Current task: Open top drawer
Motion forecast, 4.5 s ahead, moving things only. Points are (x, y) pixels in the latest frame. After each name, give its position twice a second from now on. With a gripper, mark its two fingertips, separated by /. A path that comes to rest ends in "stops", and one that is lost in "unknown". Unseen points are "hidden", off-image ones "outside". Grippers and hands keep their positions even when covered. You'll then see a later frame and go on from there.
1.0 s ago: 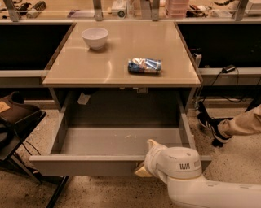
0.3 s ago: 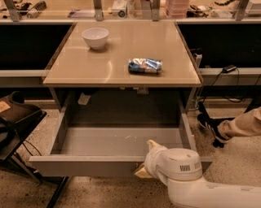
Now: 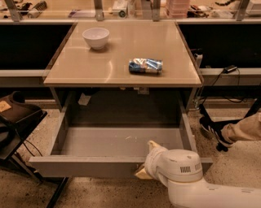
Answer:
gray drawer: (123, 131) (122, 132) (122, 134) (122, 134) (122, 135) (122, 137) stops
robot gripper: (150, 142)/(135, 175) (150, 143)/(135, 175) (150, 145)/(135, 178) (150, 145)/(134, 178) (150, 146)/(134, 180) (151, 148)/(135, 181) (151, 149)/(135, 182) stops

